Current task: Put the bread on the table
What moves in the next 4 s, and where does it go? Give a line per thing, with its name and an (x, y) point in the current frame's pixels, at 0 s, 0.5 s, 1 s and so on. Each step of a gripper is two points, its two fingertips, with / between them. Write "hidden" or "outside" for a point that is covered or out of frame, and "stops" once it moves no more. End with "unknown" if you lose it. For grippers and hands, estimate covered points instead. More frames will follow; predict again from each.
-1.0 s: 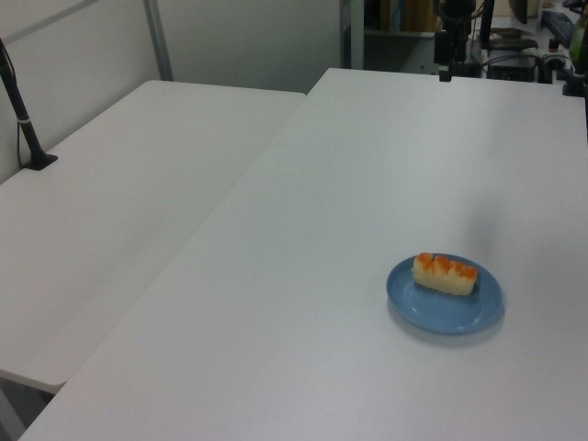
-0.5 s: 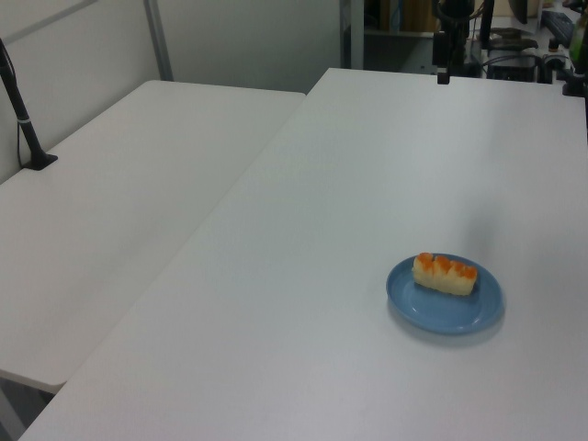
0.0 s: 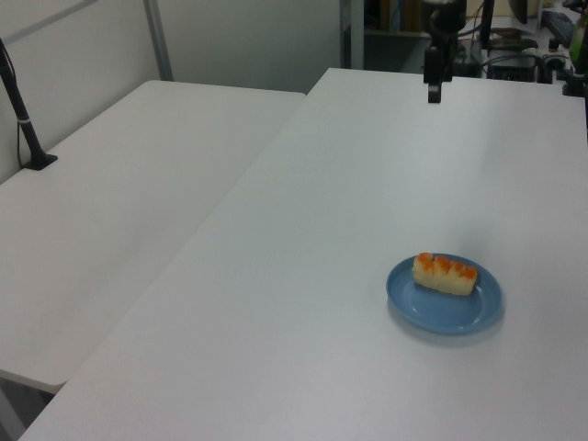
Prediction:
bread roll with orange top: (445, 275) (445, 275) (445, 275) (443, 277) (426, 266) (370, 259) (341, 265) (336, 272) (336, 272)
gripper: (446, 83)/(435, 103) (448, 191)/(437, 220) (445, 248)/(436, 281) (443, 270)/(439, 286) (424, 252)/(422, 265) (367, 229)/(362, 240) (337, 254)/(329, 274) (336, 210)/(320, 239) (410, 117)/(396, 143)

